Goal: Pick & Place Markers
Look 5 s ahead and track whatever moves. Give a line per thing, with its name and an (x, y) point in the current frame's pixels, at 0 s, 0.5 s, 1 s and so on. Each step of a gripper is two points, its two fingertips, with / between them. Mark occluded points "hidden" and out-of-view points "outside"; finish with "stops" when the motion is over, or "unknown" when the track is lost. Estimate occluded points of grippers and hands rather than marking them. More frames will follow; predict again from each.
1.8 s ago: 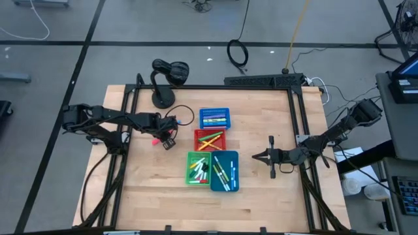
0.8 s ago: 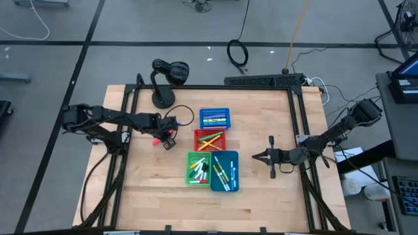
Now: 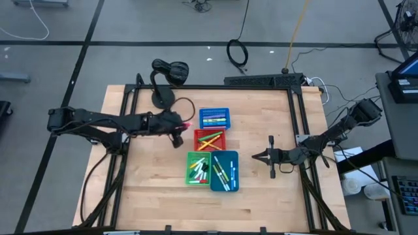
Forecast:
pink highlighter: (183, 127) (202, 115) (211, 117) (214, 119) stops
robot's left gripper: (185, 126)/(186, 128) (204, 113)/(204, 115) (218, 114)/(218, 116) (217, 112)/(218, 116) (207, 115)/(210, 122) (170, 128)/(174, 134) (164, 125)/(168, 131) (164, 132)/(167, 137) (167, 134)/(168, 135) stops

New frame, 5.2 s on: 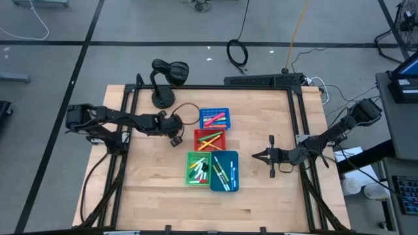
orange highlighter: hidden (201, 116) (214, 116) (218, 120) (216, 123) stops
blue highlighter: hidden hidden hidden (168, 121) (168, 121) (168, 121) (168, 121) (169, 122) (177, 118) (185, 115) (197, 110)
robot's left gripper: (176, 128)/(177, 129) (205, 113)/(205, 115) (216, 114)/(217, 115) (218, 115)/(219, 120) (203, 113)/(205, 120) (171, 116)/(175, 122) (165, 118)/(169, 123) (167, 126)/(169, 128) (169, 126)/(170, 127) (174, 124)/(175, 126) (198, 111)/(198, 113)

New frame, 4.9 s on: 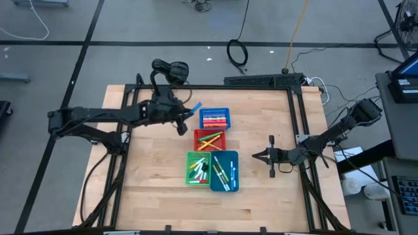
blue highlighter: (194, 109) (207, 112) (211, 116) (214, 119) (214, 116) stops
robot's left gripper: (192, 112)/(193, 113) (206, 114)/(206, 116) (210, 117)/(211, 118) (208, 113)/(212, 120) (189, 119)/(192, 128) (169, 119)/(172, 127) (172, 127)/(173, 135) (168, 128)/(168, 138) (162, 130)/(161, 140) stops

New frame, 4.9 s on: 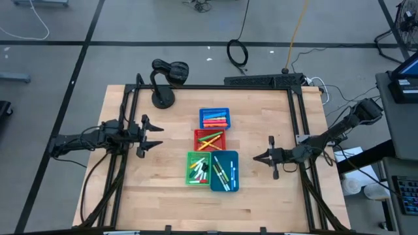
robot's right gripper: (253, 158)/(253, 158) (257, 157)/(257, 157) (263, 142)/(263, 142) (264, 153)/(264, 153) (262, 148)/(262, 148) (261, 149)/(261, 149) (262, 144)/(262, 144) (263, 147)/(263, 147) stops

